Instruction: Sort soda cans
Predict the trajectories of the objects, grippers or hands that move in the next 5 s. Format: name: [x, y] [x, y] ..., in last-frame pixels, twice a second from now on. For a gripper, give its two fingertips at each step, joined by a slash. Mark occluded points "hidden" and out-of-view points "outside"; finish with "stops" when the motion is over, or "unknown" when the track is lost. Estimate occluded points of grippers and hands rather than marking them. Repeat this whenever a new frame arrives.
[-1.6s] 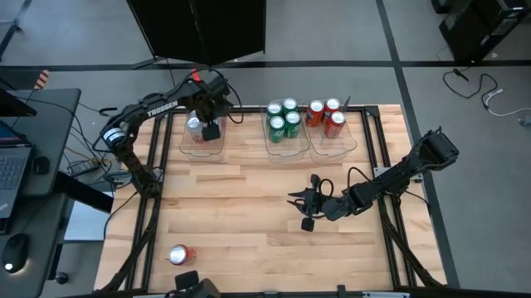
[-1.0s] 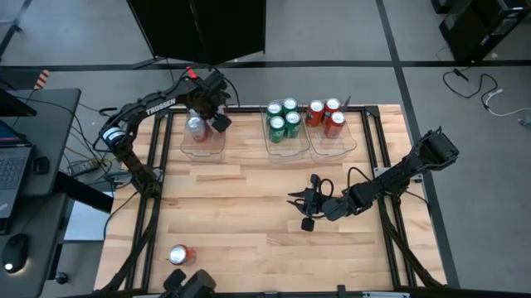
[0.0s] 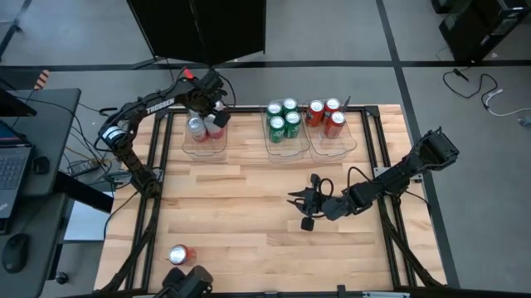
robot's left gripper: [207, 113]/[221, 122] [207, 113]/[220, 121] [205, 109]/[216, 119] [213, 129]/[216, 135] [216, 155]/[216, 156] [211, 195]/[211, 195] [187, 231]/[187, 231] [171, 242]/[171, 242] [176, 254]/[179, 257] [173, 249]/[187, 258] [170, 252]/[184, 262]

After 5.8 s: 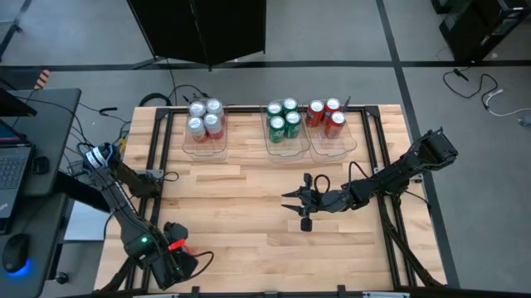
red soda can: [182, 255] [184, 252] [189, 248] [213, 231] [223, 221] [232, 212] [242, 208] [241, 207] [245, 203] [262, 181] [280, 160]
robot's left gripper: [170, 254]/[184, 264] [175, 252]/[190, 262] [182, 248]/[195, 258] [205, 226]/[216, 238] [230, 205]/[239, 218] [240, 193]/[247, 206] [228, 187]/[229, 188] [217, 174]/[217, 174] [212, 174]/[213, 174] stops
robot's right gripper: [282, 204]/[282, 197] [282, 206]/[282, 198] [282, 206]/[282, 198] [282, 206]/[282, 198] [281, 205]/[282, 198] [281, 205]/[281, 197] [272, 210]/[272, 202] [246, 216]/[247, 203] [236, 215]/[239, 194] [238, 215]/[240, 199] [266, 166]/[277, 153]

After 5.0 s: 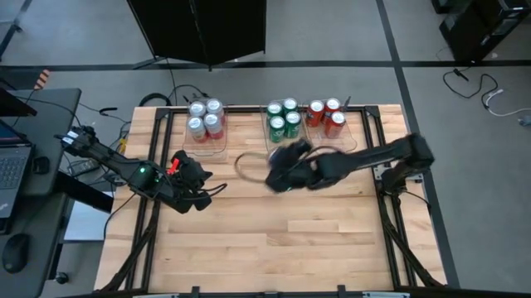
red soda can: [280, 160] [294, 148] [308, 136] [316, 129] [317, 128] [317, 127] [317, 127] [316, 126] [313, 126] [311, 125] [303, 125]
clear plastic bin: [329, 132] [329, 132] [329, 132] [329, 132] [329, 132] [329, 132] [329, 132] [328, 132] [325, 132] [322, 132] [313, 132]
clear plastic bin: [285, 132] [285, 132] [285, 132] [285, 132] [285, 132] [285, 132] [285, 132] [284, 132] [281, 132] [278, 132] [271, 132]
red soda can: [334, 125] [334, 125] [334, 125] [334, 125] [334, 125] [334, 125] [334, 125] [334, 125] [331, 126] [329, 126] [322, 127]
green soda can: [276, 129] [276, 129] [276, 129] [276, 129] [276, 129] [276, 129] [276, 129] [275, 129] [273, 128] [271, 128] [264, 128]
green soda can: [292, 125] [292, 125] [292, 125] [292, 125] [292, 125] [292, 125] [292, 125] [291, 125] [290, 125] [288, 126] [281, 126]
robot's left gripper: [213, 173]/[213, 173] [213, 174]/[213, 174] [215, 175]/[215, 176] [216, 177]/[216, 177] [216, 177]/[217, 178] [216, 179]/[216, 179] [216, 185]/[216, 185] [215, 184]/[215, 185] [216, 180]/[216, 181] [212, 162]/[212, 162] [205, 147]/[205, 147]
robot's right gripper: [266, 166]/[277, 153] [314, 124]/[331, 119] [310, 125]/[325, 122] [310, 126]/[324, 123] [306, 126]/[325, 121] [302, 127]/[317, 120] [354, 142]/[355, 142] [359, 144]/[359, 144] [342, 141]/[342, 141] [343, 133]/[343, 133] [332, 132]/[332, 132]

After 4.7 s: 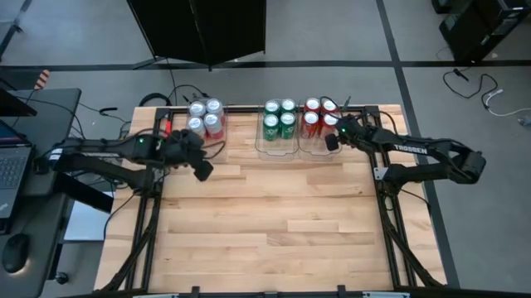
red soda can: [309, 125] [297, 126] [285, 126] [279, 127] stops
clear plastic bin: [320, 132] [307, 132] [295, 132] [290, 132] stops
clear plastic bin: [277, 132] [265, 132] [252, 133] [247, 134] stops
red soda can: [311, 111] [299, 112] [285, 112] [279, 113] stops
red soda can: [328, 113] [315, 113] [301, 112] [296, 112] stops
red soda can: [329, 127] [316, 127] [303, 126] [298, 126] stops
green soda can: [271, 113] [260, 114] [246, 116] [240, 118] stops
green soda can: [288, 112] [276, 112] [262, 114] [256, 115] stops
green soda can: [270, 127] [258, 128] [246, 131] [240, 132] stops
green soda can: [287, 126] [275, 126] [262, 128] [257, 129] stops
robot's left gripper: [207, 153]/[207, 153] [204, 146]/[204, 146] [204, 145]/[204, 146] [204, 145]/[205, 145] [220, 153]/[221, 153] [232, 169]/[232, 169] [231, 170]/[231, 170] [220, 177]/[220, 177] [210, 174]/[210, 174] stops
robot's right gripper: [341, 132]/[341, 132] [325, 131]/[325, 131] [312, 130]/[312, 130] [307, 126]/[307, 126] [302, 149]/[302, 149] [311, 167]/[311, 167] [320, 170]/[320, 170] [324, 167]/[324, 167] [326, 167]/[326, 167] [328, 163]/[328, 163] [328, 162]/[328, 162]

